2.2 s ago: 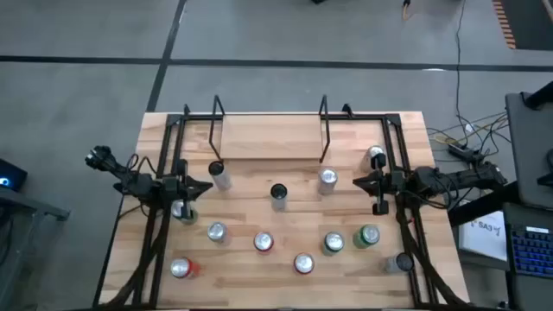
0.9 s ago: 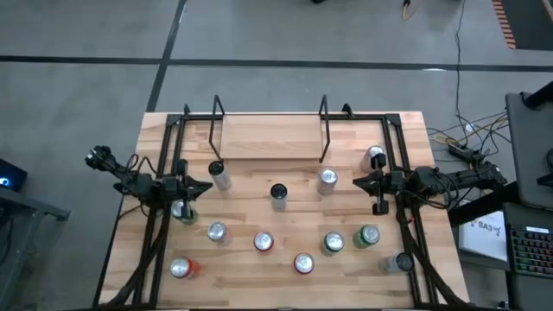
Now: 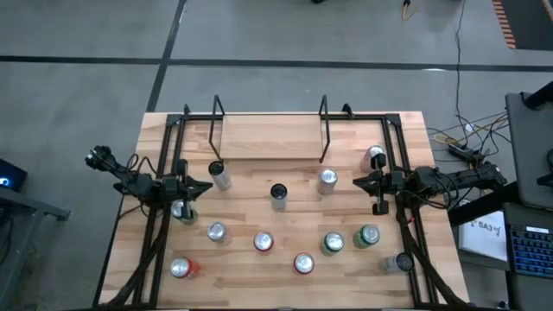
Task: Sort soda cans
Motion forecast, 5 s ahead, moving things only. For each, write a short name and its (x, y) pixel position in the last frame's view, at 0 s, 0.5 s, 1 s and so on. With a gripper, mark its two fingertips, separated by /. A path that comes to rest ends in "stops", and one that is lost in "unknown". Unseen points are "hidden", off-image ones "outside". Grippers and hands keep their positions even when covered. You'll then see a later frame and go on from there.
robot's left gripper: (213, 185)/(213, 185) (213, 185)/(213, 185) (205, 179)/(205, 179) (209, 185)/(209, 185) (206, 183)/(206, 183) (212, 179)/(212, 179) (232, 178)/(232, 178) (217, 177)/(217, 177) (225, 184)/(225, 184) (226, 176)/(226, 176) (221, 167)/(222, 168)
robot's right gripper: (348, 185)/(348, 185) (348, 185)/(348, 185) (348, 184)/(348, 184) (349, 169)/(349, 169) (349, 169)/(349, 169) (350, 169)/(350, 169) (351, 165)/(351, 164) (346, 169)/(346, 169) stops

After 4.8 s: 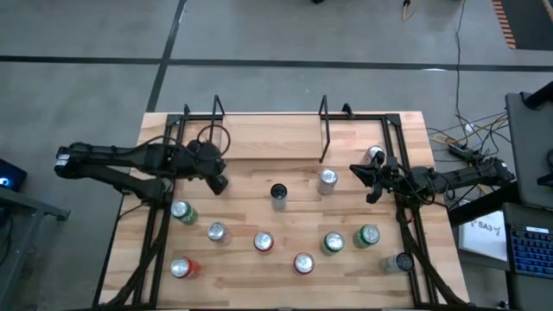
robot's left gripper: (225, 165)/(225, 165) (216, 166)/(222, 170) (210, 161)/(223, 169) (210, 161)/(223, 168) (209, 161)/(223, 168) (210, 161)/(223, 168) (210, 163)/(223, 171) (211, 165)/(224, 173) (212, 169)/(227, 177) (212, 169)/(226, 177) (216, 171)/(227, 178)

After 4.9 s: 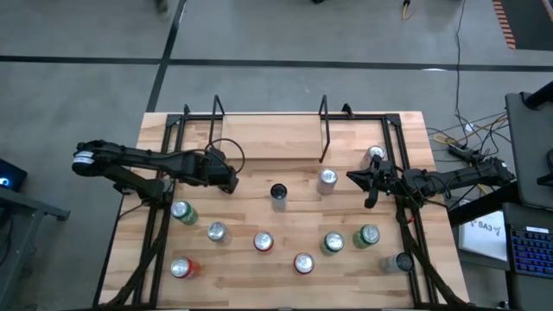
slim silver can with black top: hidden (236, 176) (240, 156) (244, 139) (248, 137) (251, 136) (250, 138) stops
robot's left gripper: (214, 171)/(225, 177) (226, 166)/(237, 173) (235, 142)/(247, 150) (238, 127)/(249, 136) (243, 124)/(254, 132) (243, 127)/(255, 133) (241, 130)/(253, 137) stops

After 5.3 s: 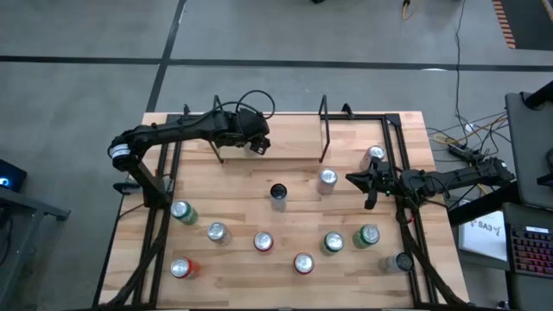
robot's left gripper: (241, 132)/(255, 139) (242, 131)/(256, 138) (241, 132)/(255, 139) (242, 133)/(255, 139) (241, 133)/(256, 140) (241, 126)/(257, 135) (249, 120)/(260, 133) (249, 170)/(249, 175) (257, 154)/(257, 154) (255, 145)/(255, 145) (256, 140)/(256, 140)

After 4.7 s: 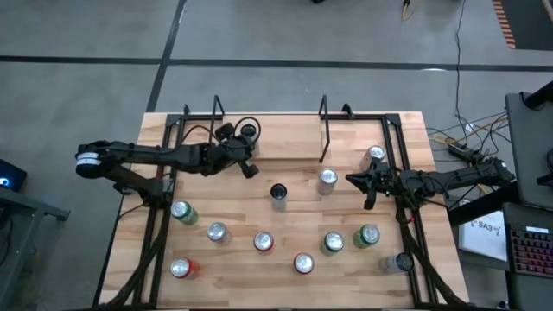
robot's left gripper: (254, 142)/(254, 142) (259, 142)/(259, 142) (258, 165)/(258, 165) (243, 147)/(243, 147) (243, 134)/(243, 134) (246, 128)/(246, 128) stops
robot's right gripper: (343, 179)/(343, 179) (343, 178)/(343, 177) (340, 167)/(340, 167) (321, 153)/(321, 153) (296, 142)/(296, 141) (268, 137)/(268, 137) (257, 132)/(257, 131) stops

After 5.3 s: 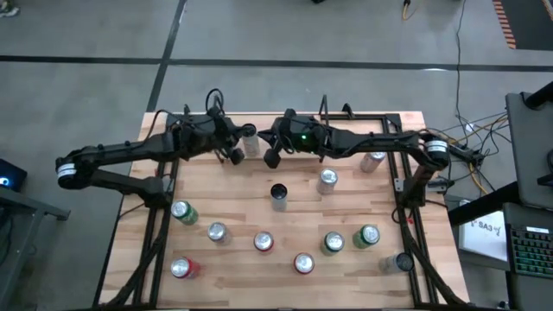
robot's left gripper: (249, 130)/(249, 130) (257, 169)/(257, 169) (266, 194)/(266, 194) (273, 197)/(273, 197) stops
robot's right gripper: (259, 134)/(259, 134) (276, 161)/(276, 161) (311, 189)/(311, 188) (351, 192)/(351, 192) (365, 214)/(365, 213) (377, 241)/(378, 241) (376, 242)/(377, 242) (373, 237)/(373, 237) (372, 240)/(373, 235) (375, 249)/(372, 229) (374, 250)/(373, 228)

